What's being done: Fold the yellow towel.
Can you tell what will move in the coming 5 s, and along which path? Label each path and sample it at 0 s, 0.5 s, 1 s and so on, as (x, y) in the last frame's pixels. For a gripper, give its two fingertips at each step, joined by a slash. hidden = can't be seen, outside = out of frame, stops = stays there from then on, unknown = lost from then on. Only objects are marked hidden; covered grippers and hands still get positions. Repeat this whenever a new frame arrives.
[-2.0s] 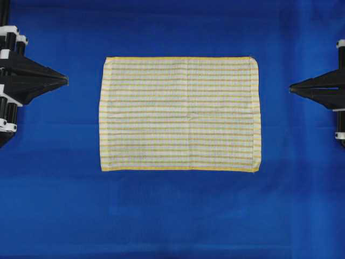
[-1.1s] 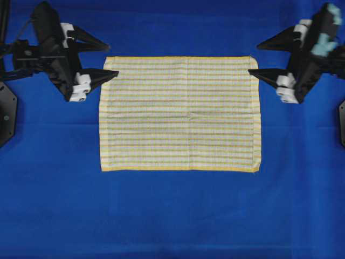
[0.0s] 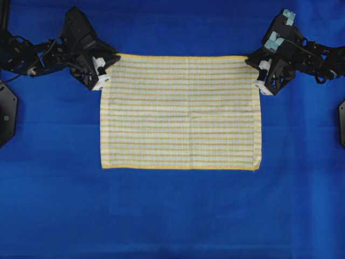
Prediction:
yellow striped towel: (181, 112) (181, 110) (181, 106) (181, 107) (181, 115) (180, 124) (180, 133) stops
robot's left gripper: (113, 55)/(116, 61) (113, 57)/(114, 59) (114, 48)/(116, 50) (118, 52)/(119, 55) (115, 94)/(115, 97) (111, 128)/(111, 131) (108, 139)/(108, 142) (111, 141)/(111, 144) (112, 128)/(110, 157) (111, 98)/(114, 125) (109, 86)/(115, 111)
robot's right gripper: (247, 61)/(250, 57) (246, 56)/(249, 52) (247, 51)/(250, 48) (251, 55)/(254, 52) (252, 92)/(254, 88) (253, 123)/(254, 119) (251, 135)/(252, 131) (250, 140)/(251, 136) (249, 155)/(253, 128) (247, 115)/(257, 91) (247, 114)/(258, 92)

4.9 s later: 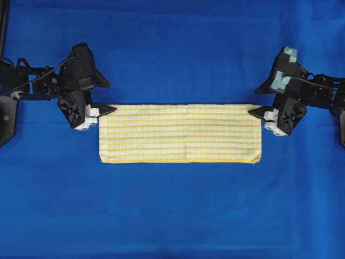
yellow striped towel: (180, 133) (180, 133) (181, 129) (182, 116) (185, 102) (190, 87) (199, 71) (210, 72) (213, 77) (208, 79) (200, 82)
robot's left gripper: (109, 85)/(114, 111) (106, 91)/(111, 115) (108, 104)/(109, 106) (111, 90)/(112, 93) (109, 85)/(110, 88) (119, 119)/(119, 123) (159, 146)/(159, 149) (207, 156)/(206, 159) (220, 158)/(220, 161) (208, 157)/(208, 160) (187, 154)/(186, 157)
robot's right gripper: (247, 113)/(258, 91) (246, 115)/(257, 93) (251, 107)/(253, 103) (255, 95)/(257, 91) (254, 86)/(256, 82) (245, 37)/(247, 34) (223, 4)/(226, 1) outside outside outside outside

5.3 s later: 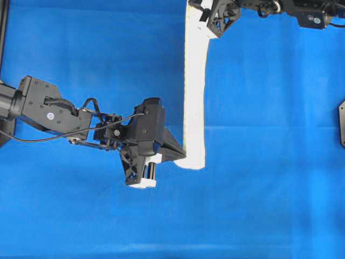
yellow striped towel: (195, 84) (187, 90) (179, 96) (176, 98) (176, 98) (176, 98) (176, 98) (176, 96) (176, 92) (177, 91) (176, 103)
robot's left gripper: (185, 156)/(185, 159) (183, 161)/(182, 169) (181, 144)/(179, 175) (164, 82)/(167, 112) (148, 43)/(157, 74) (147, 17)/(161, 43) (155, 16)/(168, 38) (164, 25)/(165, 28) (164, 23)/(165, 26) (160, 15)/(162, 18) (158, 44)/(159, 48)
robot's right gripper: outside (185, 13)/(190, 5) (179, 21)/outside (202, 32)/(215, 9) (210, 40)/(224, 17) (200, 33)/(216, 14) (197, 35)/(213, 18) (201, 28)/(204, 25) (200, 24)/(203, 21) (200, 16)/(203, 13) (199, 46)/(201, 42)

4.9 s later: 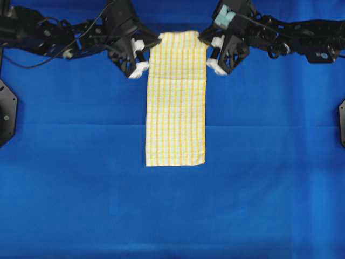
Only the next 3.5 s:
yellow striped towel: (176, 100) (176, 115) (175, 120) (175, 125) stops
robot's left gripper: (159, 37)/(160, 40) (156, 90)/(156, 93) (154, 131)/(154, 135) (150, 141)/(150, 145) (153, 148)/(153, 151) (153, 140)/(151, 159) (132, 128)/(127, 158) (80, 111)/(71, 144)
robot's right gripper: (199, 37)/(201, 33) (197, 82)/(199, 78) (196, 119)/(197, 114) (196, 132)/(198, 127) (197, 141)/(197, 136) (195, 151)/(199, 126) (209, 147)/(211, 114) (265, 139)/(262, 104)

